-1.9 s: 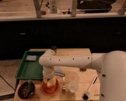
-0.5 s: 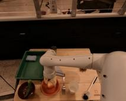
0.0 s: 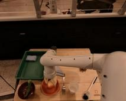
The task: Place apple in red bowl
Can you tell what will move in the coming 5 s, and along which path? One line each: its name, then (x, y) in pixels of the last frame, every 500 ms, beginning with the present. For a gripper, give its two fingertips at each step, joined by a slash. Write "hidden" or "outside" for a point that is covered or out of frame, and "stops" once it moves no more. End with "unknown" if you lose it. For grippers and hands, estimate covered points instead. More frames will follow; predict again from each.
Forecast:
robot's right gripper: (51, 85)/(49, 84) (55, 85)/(45, 84) (57, 85)/(42, 82) stops

